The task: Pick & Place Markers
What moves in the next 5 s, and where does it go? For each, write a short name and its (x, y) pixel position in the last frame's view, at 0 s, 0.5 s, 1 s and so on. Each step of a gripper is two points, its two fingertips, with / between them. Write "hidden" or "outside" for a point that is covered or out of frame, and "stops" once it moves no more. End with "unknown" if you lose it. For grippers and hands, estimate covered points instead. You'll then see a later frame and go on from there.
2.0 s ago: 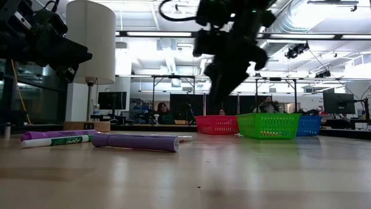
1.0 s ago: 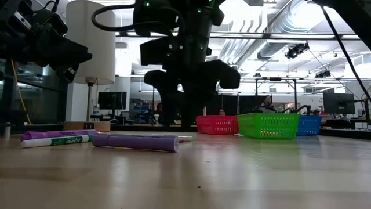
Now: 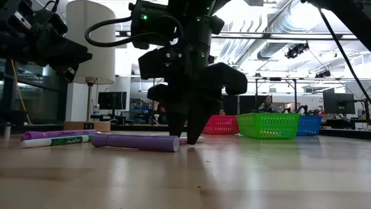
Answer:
red and white marker: (176, 141) (178, 141) (179, 141) (182, 141) (183, 141) (184, 141) (193, 138) (229, 122) (237, 104) (241, 67) (259, 59)
robot's right gripper: (188, 143)/(174, 141) (188, 143)/(178, 142) (190, 156)/(180, 154) (189, 157)/(186, 156) (189, 157)/(187, 157) (190, 157)/(188, 157) (202, 146)/(200, 146) (238, 121)/(237, 121) (244, 105)/(244, 104) (244, 66)/(244, 66) (261, 57)/(261, 57)

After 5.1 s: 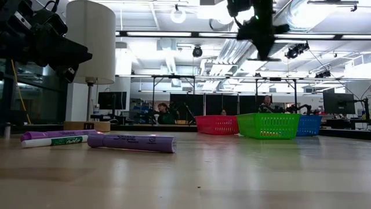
red and white marker: (264, 60) (293, 91) (291, 112) (291, 112) (292, 111) (292, 116) (292, 125) (292, 131) stops
robot's right gripper: (266, 61)/(267, 61) (297, 93)/(297, 93) (292, 114)/(293, 114) (293, 113)/(294, 113) (294, 113)/(295, 113) (295, 114)/(298, 112) (292, 115)/(295, 114) (285, 110)/(288, 110) (251, 85)/(254, 87) (228, 59)/(230, 62) (238, 65)/(238, 69)

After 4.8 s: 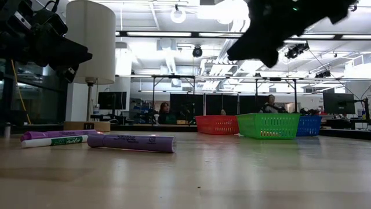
purple Sharpie marker: (132, 143) (132, 143) (132, 143) (132, 143) (132, 143) (133, 143) (136, 142) (140, 141) (143, 140) stops
robot's right gripper: (226, 53)/(227, 57) (236, 80)/(237, 84) (165, 85)/(167, 91) (152, 100)/(158, 103) (144, 112)/(158, 118) (122, 124)/(140, 128) (130, 146)/(147, 146) (158, 149)/(170, 144) (160, 147)/(168, 141) (158, 149)/(163, 146) (156, 148)/(159, 147)

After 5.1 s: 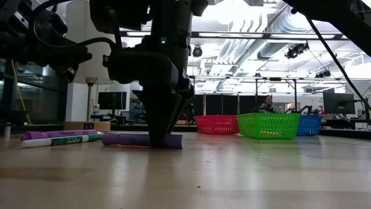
purple Sharpie marker: (143, 140) (141, 140) (141, 140) (136, 126) (143, 116) (185, 75) (205, 85) (218, 100) (220, 115) (220, 120) (220, 125)
robot's right gripper: (156, 148)/(158, 147) (154, 149)/(156, 147) (153, 148)/(156, 146) (150, 133)/(153, 132) (158, 120)/(159, 120) (196, 78)/(198, 77) (213, 88)/(215, 87) (223, 96)/(225, 96) (228, 121)/(230, 120) (223, 122)/(226, 121) (222, 118)/(226, 117)

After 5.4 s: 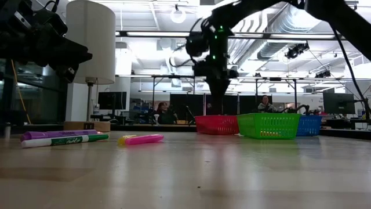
pink highlighter: (144, 139) (144, 139) (144, 139) (144, 139) (144, 139) (144, 139) (144, 139) (146, 140) (151, 140) (155, 140) (156, 140)
robot's right gripper: (215, 102)/(219, 101) (212, 91)/(214, 91) (189, 85)/(186, 86) (169, 99)/(164, 97) (153, 108)/(147, 107) (154, 132)/(145, 129) (151, 139)/(142, 136) (156, 144)/(147, 141) (162, 144)/(156, 143) (164, 144)/(163, 143) (165, 144)/(163, 144)

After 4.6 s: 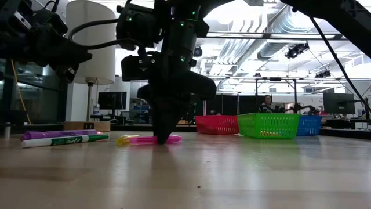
pink highlighter: (155, 140) (157, 140) (157, 140) (159, 140) (180, 122) (216, 98) (237, 101) (259, 104) (261, 111) (261, 114) (264, 130)
robot's right gripper: (164, 144)/(163, 143) (164, 144)/(163, 144) (165, 144)/(163, 144) (166, 144)/(166, 144) (182, 124)/(181, 124) (220, 98)/(219, 98) (247, 89)/(247, 88) (271, 102)/(272, 102) (257, 115)/(258, 115) (260, 117)/(262, 117) (258, 117)/(265, 116)

